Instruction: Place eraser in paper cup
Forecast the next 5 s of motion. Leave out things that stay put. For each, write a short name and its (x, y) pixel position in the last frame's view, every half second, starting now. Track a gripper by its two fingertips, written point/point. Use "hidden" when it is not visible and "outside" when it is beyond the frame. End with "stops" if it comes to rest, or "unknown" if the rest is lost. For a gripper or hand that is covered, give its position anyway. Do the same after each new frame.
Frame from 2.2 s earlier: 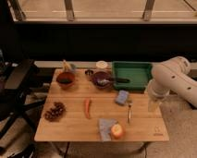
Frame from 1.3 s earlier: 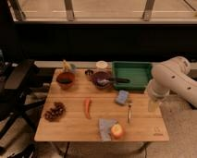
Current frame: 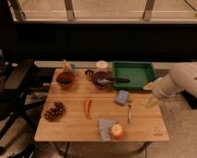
robot's right gripper: (148, 108)/(146, 89) (131, 98)/(131, 78) (120, 93)/(120, 74) (118, 93)/(118, 74) (100, 94)/(99, 76) (86, 94)/(86, 78) (76, 89)/(79, 74) (75, 88)/(79, 73) (68, 87)/(71, 72) (65, 86)/(68, 72) (59, 86)/(63, 73)

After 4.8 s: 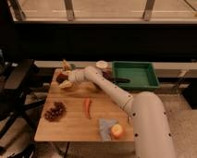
robot's right gripper: (62, 86)/(65, 72) (56, 86)/(59, 73) (56, 82)/(57, 79) (58, 80)/(58, 79) (60, 77)/(60, 76) (67, 71)/(67, 70) (65, 78)/(67, 68) (61, 86)/(64, 70) (61, 88)/(64, 72) (60, 90)/(62, 74) (61, 90)/(63, 75)

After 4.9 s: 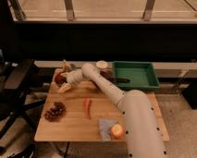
black eraser: (64, 81) (64, 81) (67, 78) (69, 74) (73, 72) (79, 72) (80, 73) (83, 74) (85, 74) (89, 73) (95, 71)
red bowl: (64, 81) (63, 80) (64, 80) (65, 80) (67, 80) (72, 80) (73, 80) stops
robot's right gripper: (60, 91)/(63, 75) (61, 87)/(62, 79) (61, 82)/(61, 81) (64, 77)/(64, 76) (73, 73)/(74, 72) (79, 73)/(80, 72) (80, 74)/(81, 73) (84, 75)/(84, 74) (85, 75)/(85, 74) (88, 73)/(89, 72) (95, 71)/(96, 70)

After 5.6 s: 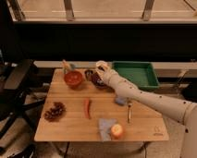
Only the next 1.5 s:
black eraser: (101, 69) (102, 68) (107, 63) (114, 59)
robot's right gripper: (101, 68)/(102, 67) (101, 68)/(102, 67) (107, 62)/(108, 61) (114, 58)/(115, 58)

